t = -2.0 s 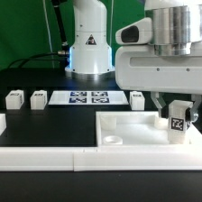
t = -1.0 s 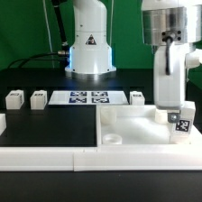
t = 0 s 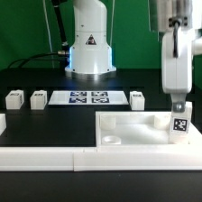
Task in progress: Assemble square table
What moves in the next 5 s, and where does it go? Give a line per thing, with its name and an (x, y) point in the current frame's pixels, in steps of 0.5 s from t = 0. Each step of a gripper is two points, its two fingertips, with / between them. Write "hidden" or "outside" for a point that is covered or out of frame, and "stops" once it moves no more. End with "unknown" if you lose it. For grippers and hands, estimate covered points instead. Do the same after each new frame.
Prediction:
gripper: (180, 102)/(179, 113) (186, 79)/(187, 89) (186, 80)/(187, 91) (184, 81)/(188, 91) (169, 78)/(189, 84) (159, 80)/(188, 83) (119, 99)/(149, 100) (119, 100)/(149, 101) (127, 102)/(154, 101) (132, 99)/(159, 97) (129, 100)/(156, 98)

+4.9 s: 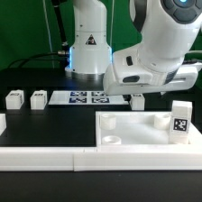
white table leg with tags: (138, 100) (138, 100) (138, 100) (138, 100) (137, 100) (127, 79) (124, 75) (122, 73) (118, 69) (98, 71) (89, 75)
gripper: (130, 100)/(156, 97) (122, 100)/(148, 102) (125, 100)/(151, 104) (132, 101)/(143, 103) (131, 101)/(143, 103) (121, 80)/(133, 82) (114, 77)/(127, 78) (114, 72)/(128, 73) (115, 67)/(130, 67) (91, 65)/(108, 66) (80, 65)/(98, 66)

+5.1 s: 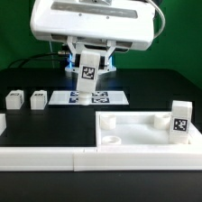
white table leg with tags: (88, 76) (115, 92) (111, 93) (107, 94) (112, 98) (128, 106) (123, 110) (118, 114) (114, 117) stops
gripper: (80, 66)/(98, 68) (104, 81)/(124, 82) (102, 82)/(122, 83) (56, 77)/(75, 77) (112, 94)/(130, 93) (120, 99)/(138, 98) (107, 96)/(126, 96) (102, 105)/(121, 106) (105, 111)/(124, 112) (106, 111)/(124, 112) (95, 111)/(135, 113)

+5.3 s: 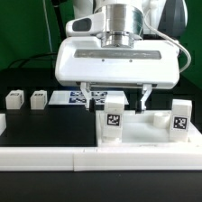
gripper: (95, 111)/(135, 113) (96, 110)/(138, 110) (93, 115)/(134, 113) (88, 115)/(129, 114) (100, 114)/(117, 115) (103, 113)/(115, 118) (108, 114)/(112, 119) (105, 109)/(122, 119) (96, 111)/(134, 116) (94, 113)/(131, 113) (103, 113)/(121, 114)

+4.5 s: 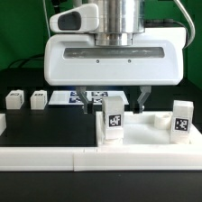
white table leg with tags: (113, 120) (112, 120) (111, 121) (113, 121) (113, 121) (113, 121) (113, 121) (112, 122) (110, 122) (116, 122) (114, 122)
gripper: (94, 113)/(131, 113) (103, 113)/(121, 114) (99, 112)/(110, 116) (104, 110)/(104, 116) (100, 109)/(114, 121) (97, 110)/(125, 120) (96, 114)/(129, 118) (104, 114)/(120, 118) (102, 114)/(111, 119) (120, 117)/(117, 122) (125, 116)/(116, 125)

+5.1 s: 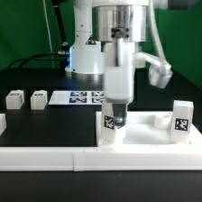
white table leg with tags: (182, 123) (182, 123) (182, 123) (181, 122) (181, 122) (182, 123) (182, 123) (182, 123) (181, 123) (178, 123) (179, 122)
white table leg with tags: (114, 122) (114, 122) (114, 122) (113, 122) (114, 122) (114, 123) (113, 123) (113, 123) (112, 123) (109, 123) (111, 123)
gripper: (122, 113)/(119, 124) (114, 113)/(127, 124) (100, 115)/(133, 122) (108, 116)/(122, 120) (115, 116)/(117, 122) (118, 117)/(114, 123) (110, 114)/(124, 126) (100, 117)/(132, 124) (107, 119)/(123, 124) (110, 118)/(108, 125) (118, 119)/(110, 126)

